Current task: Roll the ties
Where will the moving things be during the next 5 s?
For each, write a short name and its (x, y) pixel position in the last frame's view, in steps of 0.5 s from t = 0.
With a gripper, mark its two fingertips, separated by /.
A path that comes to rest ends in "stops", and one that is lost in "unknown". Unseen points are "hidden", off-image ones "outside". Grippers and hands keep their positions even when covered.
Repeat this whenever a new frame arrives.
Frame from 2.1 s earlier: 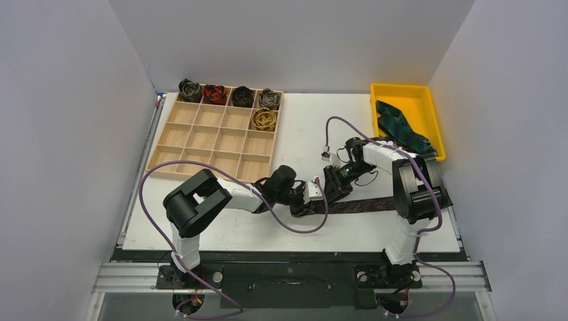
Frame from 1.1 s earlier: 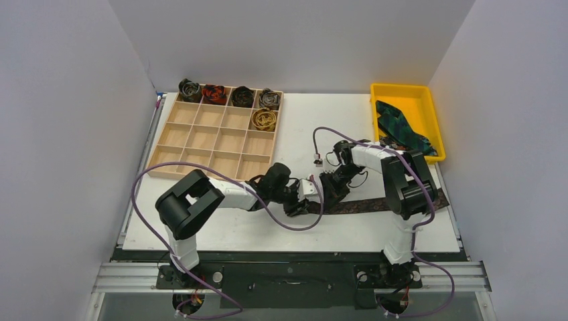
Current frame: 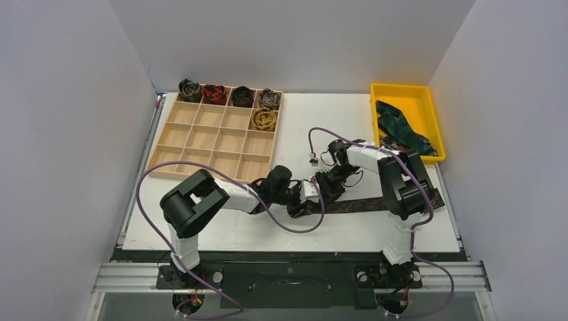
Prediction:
robot's right gripper: (320, 208)/(321, 208) (320, 208)/(321, 208) (320, 208)/(321, 208) (319, 208)/(320, 208) (319, 198)/(323, 198) (319, 202)/(320, 202) (325, 205)/(326, 205) (322, 205)/(323, 205) (313, 202)/(314, 202) stops

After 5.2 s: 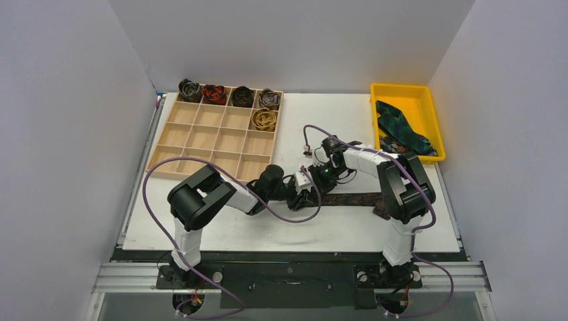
robot's left gripper: (312, 196)/(314, 203) (312, 197)/(313, 204) (312, 197)/(314, 204) (312, 197)/(314, 205) (308, 194)/(312, 211) (310, 195)/(314, 213) (316, 200)/(317, 206) (312, 199)/(314, 205) (311, 196)/(314, 207) (309, 194)/(313, 213) (321, 197)/(324, 211)
robot's right gripper: (311, 199)/(312, 199) (313, 193)/(318, 193) (305, 196)/(311, 196) (311, 200)/(315, 200) (319, 201)/(320, 201) (318, 202)/(320, 202) (317, 203)/(319, 203) (309, 198)/(316, 197) (314, 199)/(315, 199) (321, 201)/(321, 201) (323, 205)/(323, 206)

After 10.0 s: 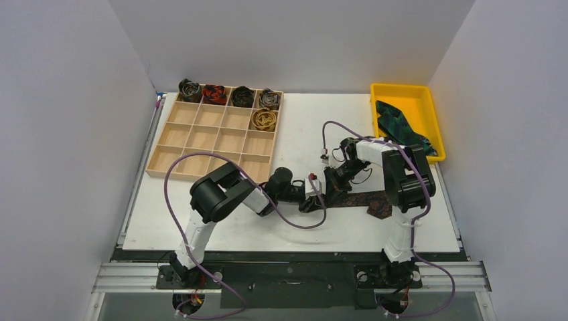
dark patterned tie: (369, 200) (369, 199) (369, 199) (368, 198) (363, 198) (358, 197) stops
robot's left gripper: (326, 200)/(326, 207) (322, 196)/(323, 203) (322, 196)/(323, 203) (302, 190)/(307, 207) (293, 178)/(302, 200) (303, 189)/(310, 209) (308, 197)/(310, 204) (309, 196)/(310, 204) (308, 195)/(310, 204) (304, 191)/(308, 210) (319, 196)/(320, 203)
robot's right gripper: (324, 204)/(325, 204) (324, 192)/(329, 193) (324, 195)/(325, 195) (331, 198)/(332, 198) (315, 200)/(317, 200) (310, 200)/(311, 200) (310, 199)/(313, 199) (307, 196)/(313, 196) (309, 199)/(310, 199) (320, 201)/(321, 201) (321, 200)/(322, 201)

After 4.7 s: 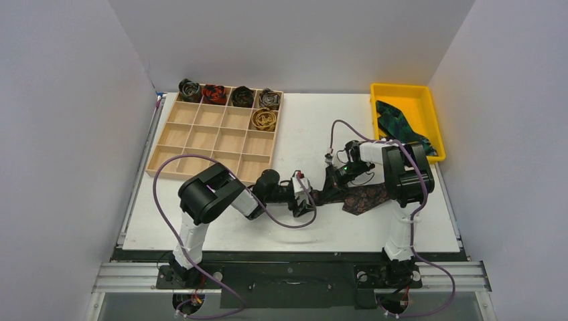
dark patterned tie: (357, 197) (355, 196) (355, 196) (356, 195) (357, 195) (355, 195) (354, 195) (353, 195) (348, 194) (346, 191) (352, 189)
robot's left gripper: (312, 189)/(316, 208) (315, 196)/(317, 204) (315, 196)/(317, 204) (312, 188)/(316, 208) (324, 194)/(326, 201) (317, 195)/(319, 202) (314, 187)/(317, 205) (322, 186)/(325, 206) (323, 193)/(323, 200) (314, 191)/(315, 198) (315, 191)/(314, 198)
robot's right gripper: (320, 201)/(321, 201) (321, 195)/(326, 197) (315, 197)/(317, 198) (327, 198)/(328, 198) (326, 197)/(328, 197) (314, 196)/(321, 195) (326, 196)/(327, 196) (331, 197)/(332, 198) (330, 197)/(334, 197) (331, 207)/(334, 206) (386, 188)/(390, 189)

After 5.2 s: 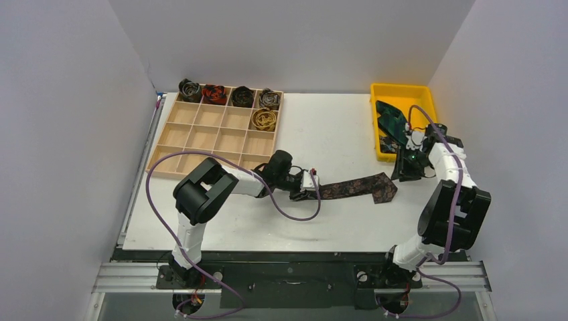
robot's right gripper: (392, 179)/(398, 180) (339, 185)/(345, 183) (375, 191)/(381, 189) (417, 180)/(424, 176) (391, 192)/(397, 187) (386, 209)/(394, 205) (396, 204)/(397, 204) (414, 170)/(433, 170) (372, 162)/(381, 164) (321, 189)/(328, 190) (315, 191)/(321, 192)

